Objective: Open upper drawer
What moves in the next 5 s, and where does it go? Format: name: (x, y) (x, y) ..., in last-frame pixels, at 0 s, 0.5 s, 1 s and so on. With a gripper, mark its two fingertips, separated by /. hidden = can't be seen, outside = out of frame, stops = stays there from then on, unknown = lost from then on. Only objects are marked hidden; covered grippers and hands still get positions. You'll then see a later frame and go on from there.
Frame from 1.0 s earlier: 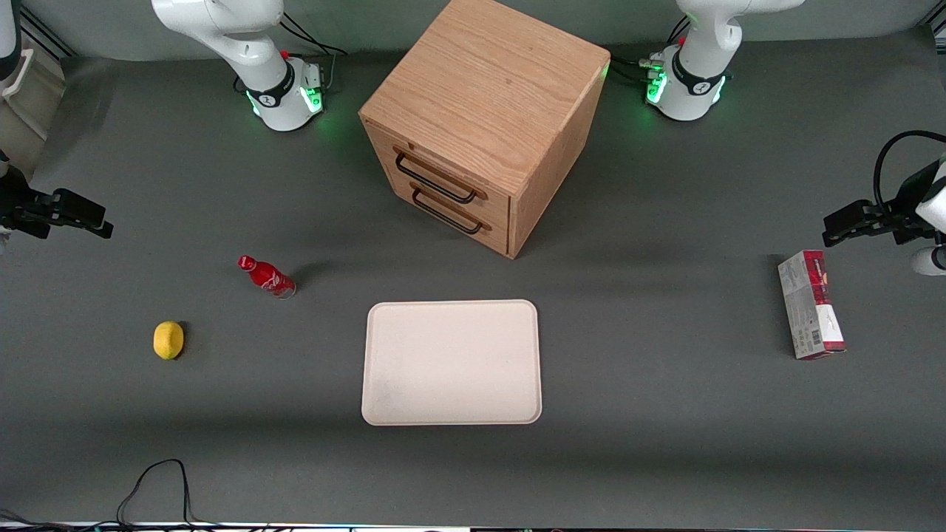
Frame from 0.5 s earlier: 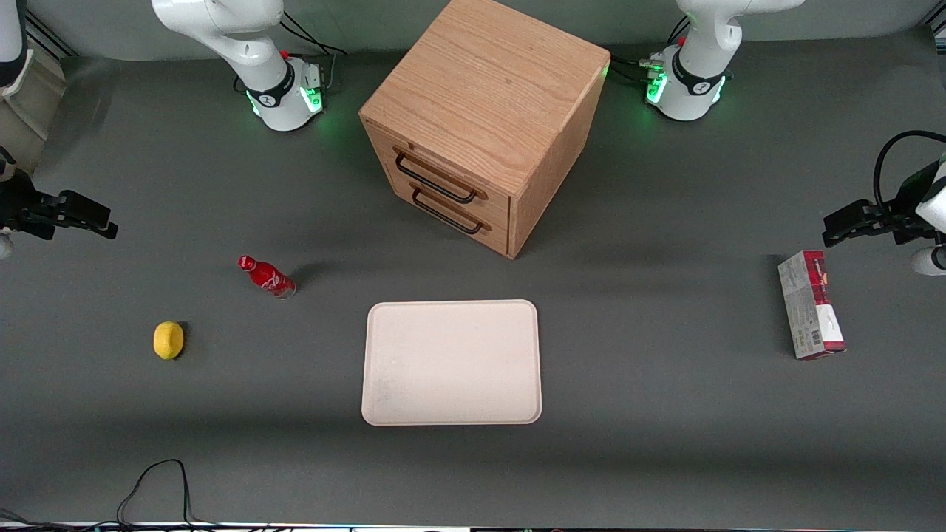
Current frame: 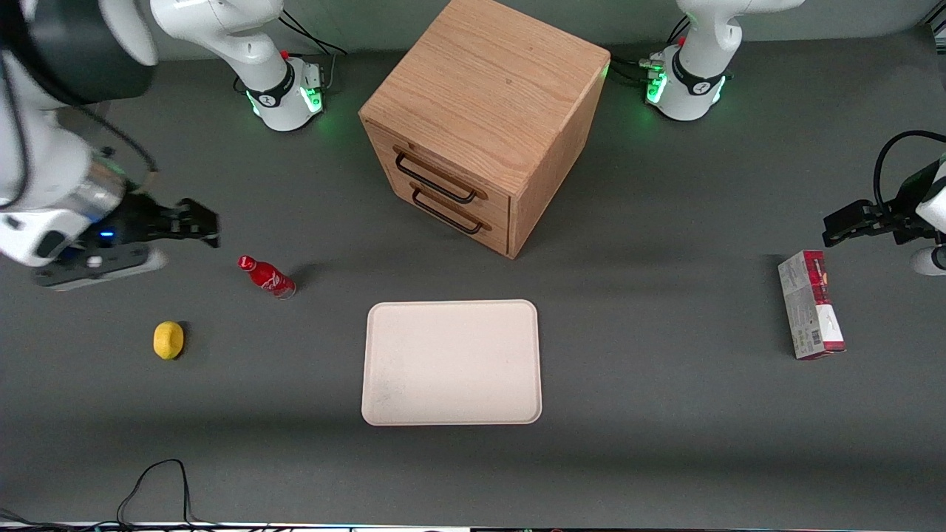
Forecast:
wooden upper drawer with black handle: (470, 120) (470, 120) (470, 120) (470, 120) (470, 120) (470, 120) (470, 120) (470, 120) (470, 120) (458, 139) (443, 163)
gripper: (155, 257)/(213, 243) (303, 234)/(352, 205) (377, 208)/(413, 170) (395, 203)/(424, 162) (392, 201)/(417, 157) (398, 210)/(422, 169) (407, 209)/(430, 169) (407, 219)/(430, 179) (410, 225)/(433, 186) (391, 245)/(417, 207) (375, 271)/(405, 235)

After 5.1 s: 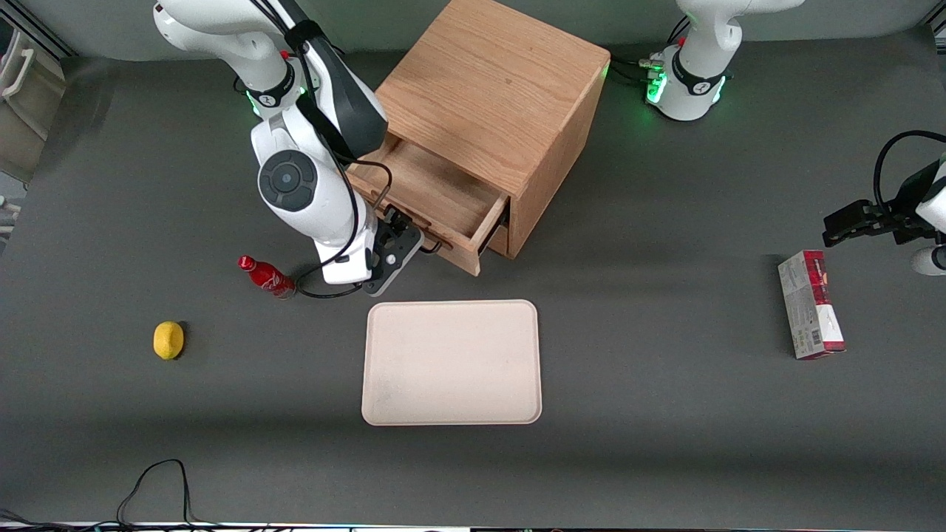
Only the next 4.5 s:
wooden upper drawer with black handle: (440, 167) (426, 189) (413, 211) (407, 219) stops
gripper: (374, 274)/(404, 238) (358, 297)/(390, 262) (340, 319)/(372, 283) (322, 333)/(354, 296) (319, 335)/(350, 298) (309, 335)/(343, 296) (250, 321)/(294, 282) (120, 283)/(178, 263) (70, 266)/(127, 261) (47, 244)/(102, 243)

